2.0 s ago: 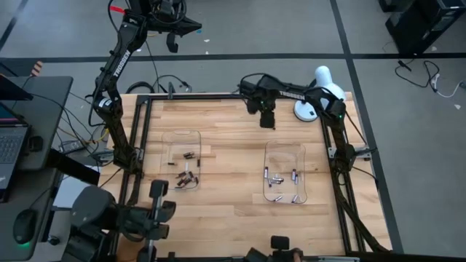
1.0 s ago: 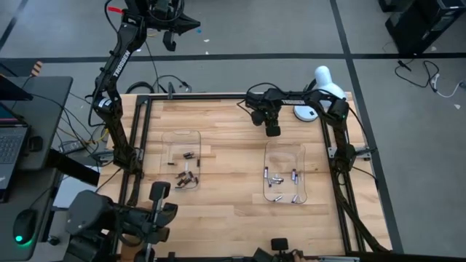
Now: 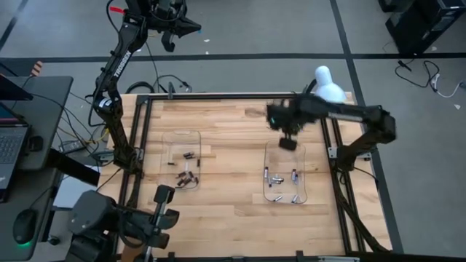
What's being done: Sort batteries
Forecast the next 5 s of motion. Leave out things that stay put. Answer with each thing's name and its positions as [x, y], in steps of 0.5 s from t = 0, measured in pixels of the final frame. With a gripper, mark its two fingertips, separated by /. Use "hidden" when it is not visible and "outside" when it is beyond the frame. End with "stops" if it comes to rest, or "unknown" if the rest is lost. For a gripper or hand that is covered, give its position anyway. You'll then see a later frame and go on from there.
robot's left gripper: [201, 28]/[201, 28] [204, 31]/[204, 31] [206, 32]/[206, 32] [201, 29]/[201, 29] [195, 25]/[195, 25] [195, 25]/[195, 25] [195, 25]/[195, 25] [195, 27]/[195, 28] [195, 28]/[195, 28] [199, 34]/[199, 34] [206, 57]/[206, 57]
robot's right gripper: [287, 127]/[287, 127] [288, 160]/[289, 159] [282, 143]/[286, 136] [264, 116]/[268, 110] [266, 125]/[269, 120] [266, 128]/[269, 123] [267, 130]/[271, 125] [267, 128]/[268, 127] [265, 119]/[265, 119] [262, 112]/[262, 112] [265, 120]/[265, 120]

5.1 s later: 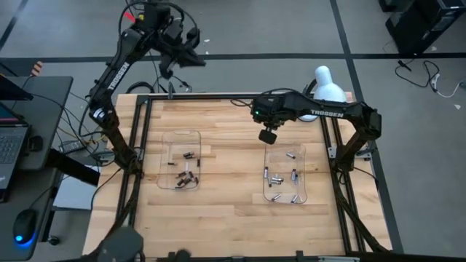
robot's left gripper: [205, 64]/[205, 64] [198, 111]/[198, 111] [195, 162]/[195, 162] [214, 213]/[213, 213] [233, 195]/[233, 195] [208, 179]/[208, 179] [188, 147]/[188, 147] [174, 145]/[174, 145] stops
robot's right gripper: [267, 123]/[268, 123] [280, 142]/[280, 142] [289, 163]/[290, 161] [283, 166]/[286, 160] [273, 171]/[275, 165] [247, 181]/[248, 174] [235, 155]/[235, 149] [259, 150]/[258, 146] [274, 144]/[275, 142] [283, 154]/[283, 154] [287, 144]/[287, 144]

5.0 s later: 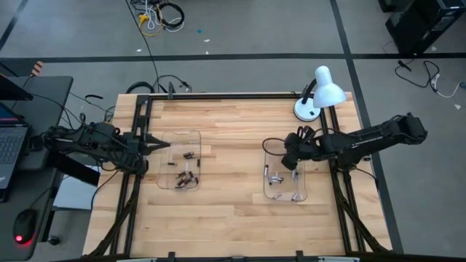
robot's left gripper: [171, 145]/[171, 145] [171, 145]/[171, 145] [181, 152]/[181, 152] [169, 150]/[169, 150] [182, 163]/[182, 163] stops
robot's right gripper: [287, 144]/[287, 144] [287, 137]/[287, 137] [277, 142]/[277, 142] [300, 143]/[300, 143] [291, 156]/[291, 156] stops

